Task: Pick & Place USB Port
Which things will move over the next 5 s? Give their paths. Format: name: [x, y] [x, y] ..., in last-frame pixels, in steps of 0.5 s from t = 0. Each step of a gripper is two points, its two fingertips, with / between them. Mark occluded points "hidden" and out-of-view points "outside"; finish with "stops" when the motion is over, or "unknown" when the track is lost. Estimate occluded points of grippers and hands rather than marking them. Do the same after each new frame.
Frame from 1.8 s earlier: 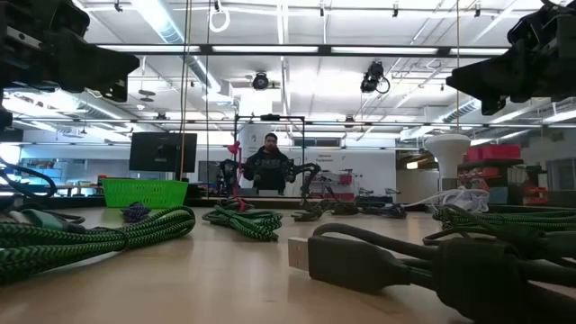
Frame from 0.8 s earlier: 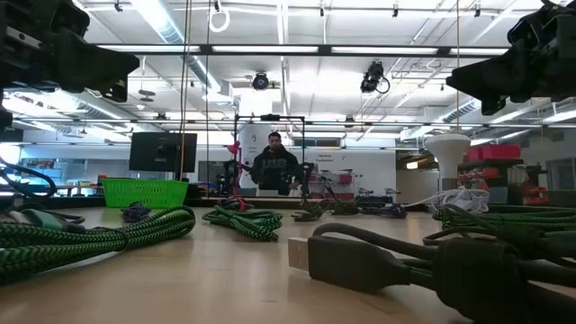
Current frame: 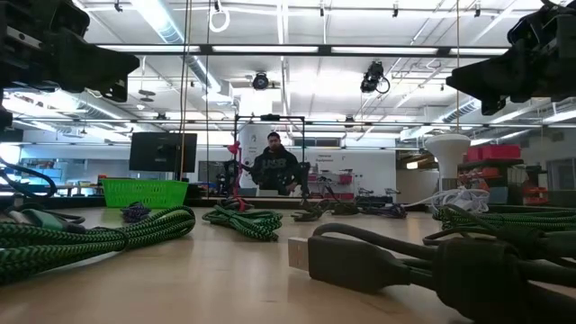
green braided cable: [508, 221] [508, 221] [508, 221] [508, 221] [508, 221] [508, 221] [508, 221] [508, 221] [508, 221] [504, 221] [469, 190]
robot's left gripper: [136, 63]/[133, 61] [137, 62]/[134, 60] [137, 61]/[133, 59] [148, 63]/[145, 60] [151, 66]/[149, 63] stops
robot's right gripper: [452, 75]/[446, 82] [452, 75]/[446, 82] [455, 33]/[450, 42] outside/[465, 3] [465, 53]/[453, 69] [469, 114]/[460, 125] [491, 177]/[474, 189] [484, 211]/[470, 213] [498, 231]/[484, 230] [485, 235]/[479, 233] [481, 232]/[481, 232]

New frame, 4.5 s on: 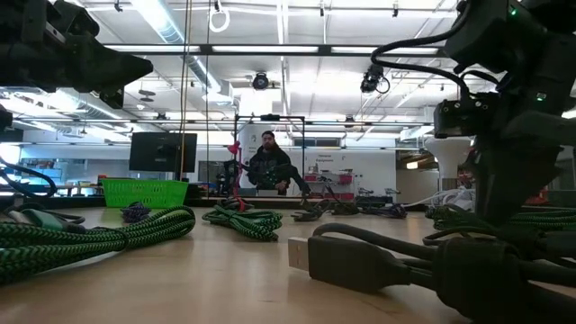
green braided cable: [504, 221] [469, 190] [434, 159] hidden hidden hidden hidden hidden hidden hidden hidden
robot's left gripper: [151, 68]/[149, 66] [151, 68]/[149, 66] [151, 60]/[149, 58] [151, 60]/[149, 57] [151, 60]/[149, 57] [144, 52]/[141, 49] [131, 44]/[128, 39] [124, 40]/[120, 36] [123, 44]/[119, 39] [116, 40]/[112, 35] [115, 40]/[111, 35]
robot's right gripper: [485, 235]/[479, 233] [481, 232]/[481, 232] [413, 165]/[413, 166] [356, 99]/[356, 99] outside outside outside outside outside outside outside

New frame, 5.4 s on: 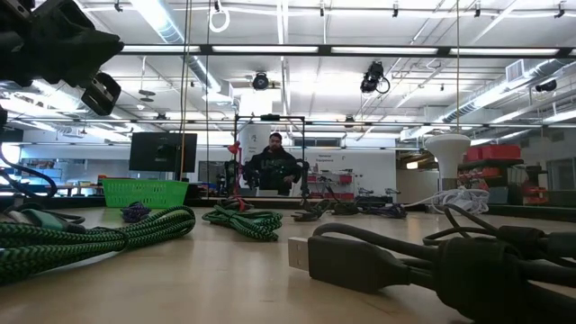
dark purple braided cable: [383, 211] [383, 211] [383, 211] [383, 211] [383, 211] [383, 211] [383, 211] [388, 211] [394, 201] [419, 157] [481, 107]
robot's right gripper: outside outside [414, 80]/[417, 89] [379, 127]/[392, 129] [375, 170]/[392, 168] [379, 201]/[399, 196] [380, 214]/[399, 208] [396, 223]/[398, 222] [408, 207]/[409, 207] [421, 157]/[421, 157] [518, 105]/[518, 105]

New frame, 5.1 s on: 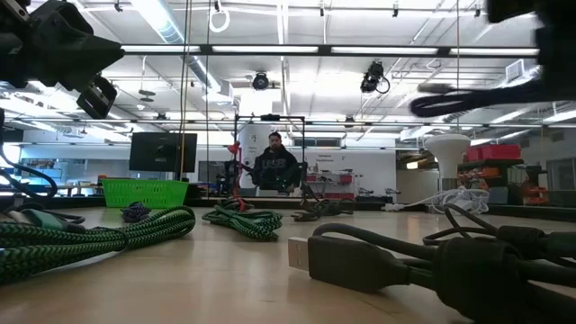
dark purple braided cable: [494, 97] [536, 56] hidden hidden hidden hidden hidden hidden hidden hidden hidden
robot's left gripper: [120, 54]/[117, 50] [120, 55]/[117, 50] [120, 55]/[117, 50] [121, 61]/[118, 56] [124, 80]/[121, 75] [125, 78]/[122, 74] [125, 79]/[122, 74] [128, 80]/[125, 76] [130, 82]/[128, 77] [132, 72]/[130, 68] [135, 54]/[132, 49]
robot's right gripper: [556, 95]/[556, 95] outside outside outside outside outside outside outside [465, 88]/[464, 97] [362, 122]/[369, 126] [339, 133]/[346, 136]

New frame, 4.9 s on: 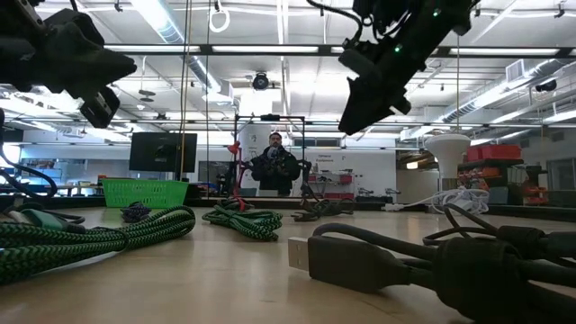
small black USB cable: [336, 208] [336, 208] [336, 208] [336, 208] [336, 208] [336, 208] [338, 208] [318, 168] [273, 77] [264, 17] [266, 3]
robot's left gripper: [133, 67]/[131, 63] [141, 32]/[138, 28] [148, 42]/[146, 38] [148, 42]/[146, 38] [148, 43]/[146, 39] [148, 43]/[146, 39] [148, 43]/[146, 39] [152, 49]/[150, 46] [188, 32]/[187, 29] outside outside
robot's right gripper: [339, 130]/[346, 133] [335, 153]/[341, 154] [343, 203]/[349, 202] [334, 201]/[338, 202] [327, 195]/[332, 198] [328, 195]/[332, 199] [344, 207]/[344, 207] [321, 181]/[321, 181] [272, 62]/[272, 62] [269, 4]/[269, 4] outside

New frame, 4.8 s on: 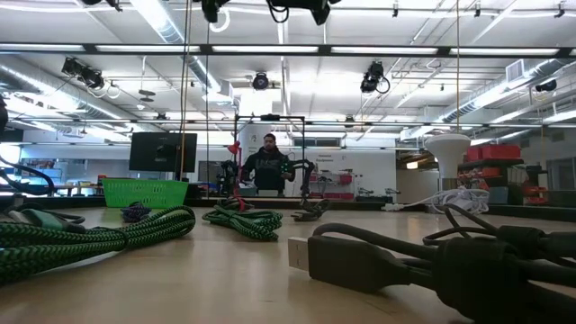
small black USB cable: [265, 3] [268, 3] [278, 0] [277, 0] [275, 0] [246, 14] [189, 86] [162, 133] [150, 164] [144, 191] [144, 195]
robot's left gripper: outside outside outside outside outside [261, 1]/outside [194, 88]/[196, 88] [160, 134]/[162, 135] [149, 168]/[150, 170] [146, 173]/[148, 178] [149, 167]/[153, 177]
robot's right gripper: outside outside outside outside outside [298, 26]/[300, 30] [313, 45]/[314, 50] [312, 40]/[312, 46] [310, 38]/[310, 44] [306, 53]/[306, 59] [303, 54]/[304, 59]

